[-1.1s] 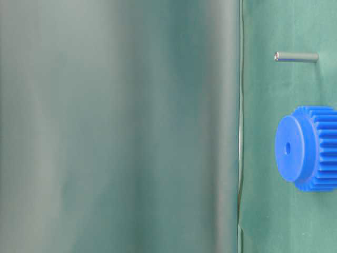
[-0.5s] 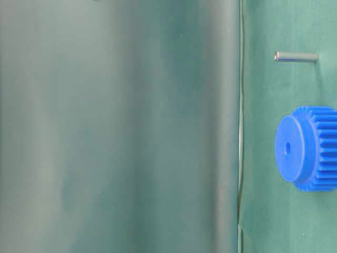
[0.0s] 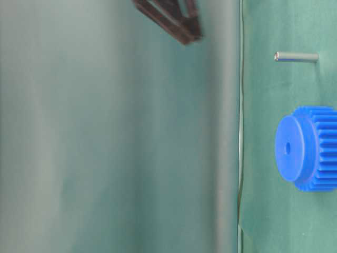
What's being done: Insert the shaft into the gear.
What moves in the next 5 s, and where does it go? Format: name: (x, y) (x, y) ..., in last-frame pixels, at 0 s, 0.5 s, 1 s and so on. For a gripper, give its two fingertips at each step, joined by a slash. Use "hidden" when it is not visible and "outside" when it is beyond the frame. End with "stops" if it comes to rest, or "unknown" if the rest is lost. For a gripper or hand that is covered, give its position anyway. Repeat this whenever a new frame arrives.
silver metal shaft: (296, 57) (296, 57) (295, 56) (293, 55) (264, 85) (235, 117) (246, 130) (270, 139) (293, 148) hidden hidden
black robot gripper: (199, 38)/(187, 43) (278, 58)/(260, 58) (281, 60)/(273, 61) (278, 61)/(273, 62) (248, 92)/(244, 93) (218, 123)/(214, 123) (230, 137)/(226, 137) (255, 145)/(251, 145) (280, 153)/(276, 153) (287, 157)/(280, 155) (288, 159)/(277, 155)

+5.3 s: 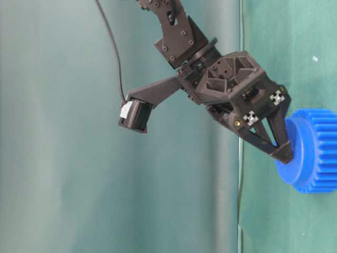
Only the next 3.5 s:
black robot gripper: (289, 160)/(276, 155) (231, 121)/(221, 117) (173, 82)/(166, 79) (115, 43)/(111, 41) outside outside outside outside

